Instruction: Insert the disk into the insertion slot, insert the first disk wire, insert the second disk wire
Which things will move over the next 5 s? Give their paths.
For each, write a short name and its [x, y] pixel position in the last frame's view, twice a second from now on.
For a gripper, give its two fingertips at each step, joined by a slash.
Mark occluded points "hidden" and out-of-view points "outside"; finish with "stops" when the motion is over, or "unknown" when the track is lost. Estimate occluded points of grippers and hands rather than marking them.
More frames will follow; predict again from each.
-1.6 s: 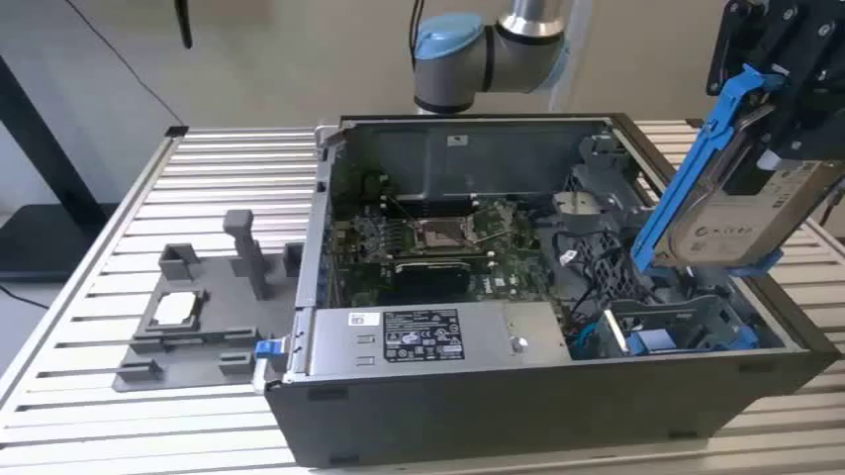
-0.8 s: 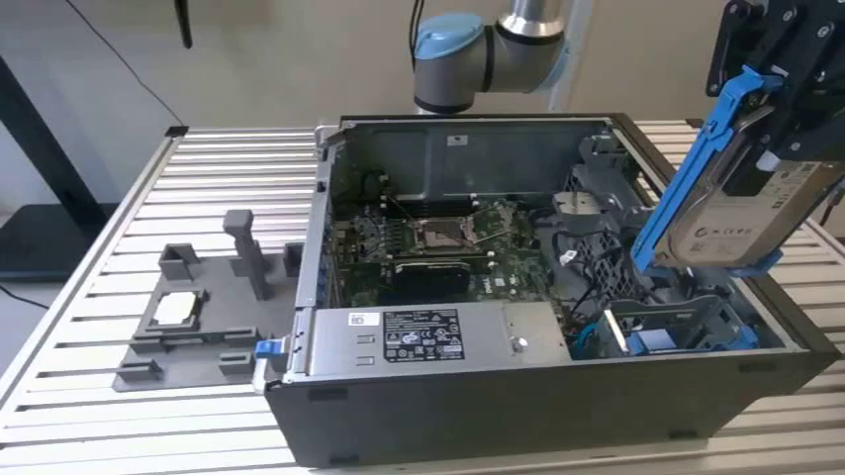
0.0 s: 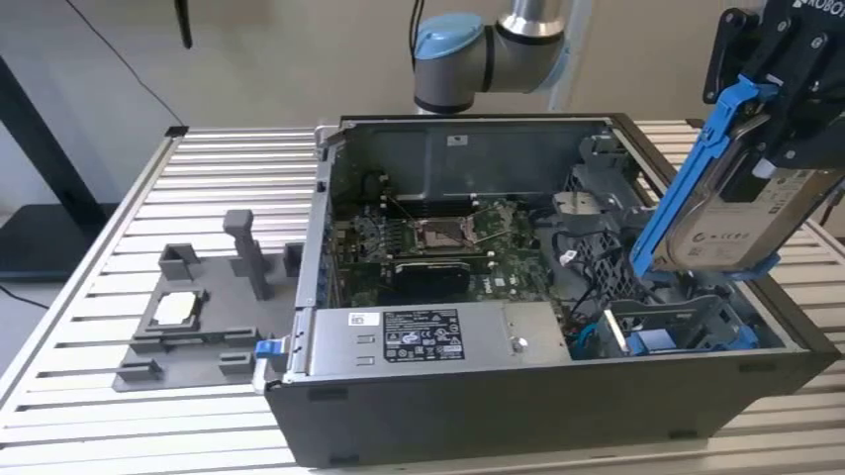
hard disk in blue caddy: [750, 187] [745, 195] [740, 202] [737, 208] [732, 215] [728, 222] [725, 229] [722, 236] [718, 242] [715, 249] [713, 254]
gripper: [713, 179]/[732, 199] [710, 185]/[729, 205] [706, 192]/[724, 212] [702, 198]/[720, 218] [698, 204]/[716, 224] [694, 210]/[712, 230] [691, 216]/[708, 236] [689, 223]/[705, 243] [687, 230]/[703, 250] [685, 236]/[701, 256] [683, 240]/[699, 261]

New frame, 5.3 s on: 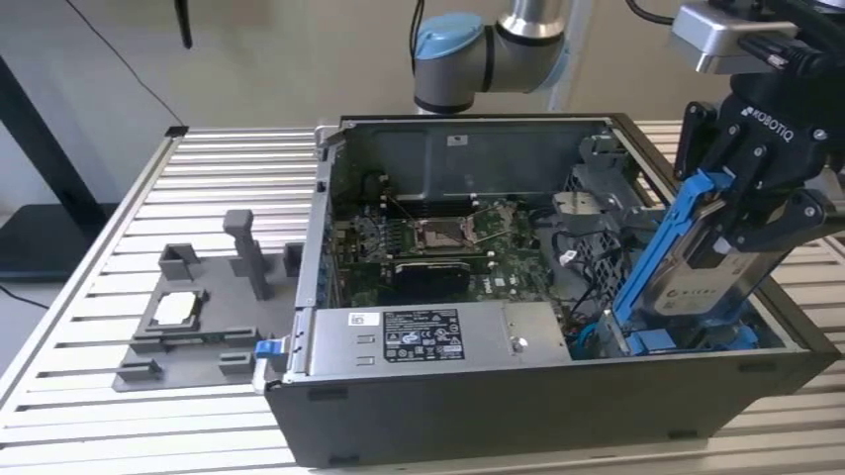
hard disk in blue caddy: [712, 257] [709, 261] [707, 266] [703, 272] [698, 276] [695, 278] [695, 278] [670, 323] [652, 356] stops
gripper: [682, 243]/[698, 263] [680, 246]/[696, 267] [679, 250]/[694, 271] [675, 256]/[690, 277] [670, 259]/[685, 280] [666, 258]/[680, 279] [666, 259]/[680, 279] [665, 255]/[683, 283] [665, 253]/[684, 281] [667, 251]/[686, 278] [681, 247]/[700, 274]

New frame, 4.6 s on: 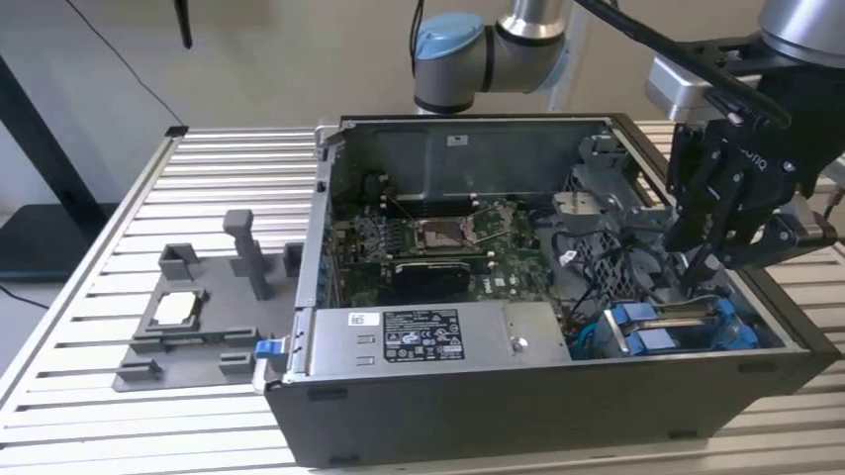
gripper: [670, 250]/[689, 278] [682, 246]/[702, 273] [680, 239]/[700, 265] [680, 232]/[699, 257] [682, 229]/[702, 253] [678, 226]/[698, 250] [678, 226]/[697, 249] [680, 227]/[699, 250] stops

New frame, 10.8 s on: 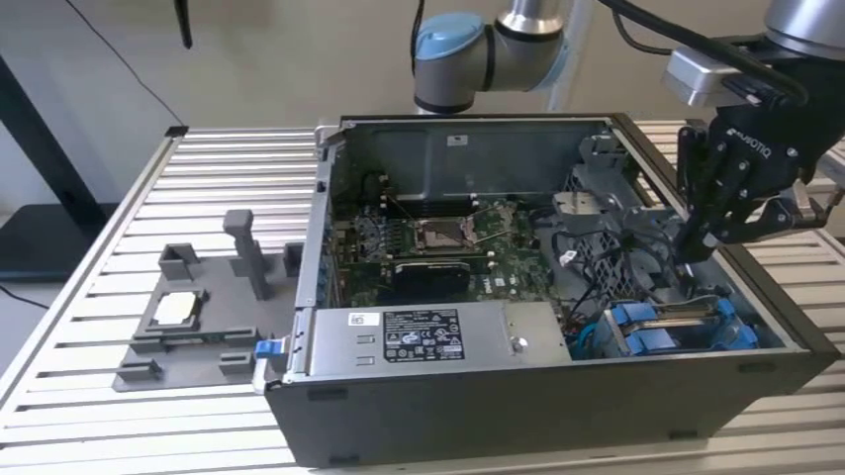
gripper: [684, 251]/[690, 258] [684, 255]/[690, 263] [686, 260]/[692, 267] [697, 264]/[704, 272] [701, 270]/[708, 278] [701, 273]/[707, 281] [700, 277]/[706, 285] [698, 282]/[704, 289] [696, 286]/[702, 294] [696, 290]/[702, 298] [694, 293]/[700, 301]

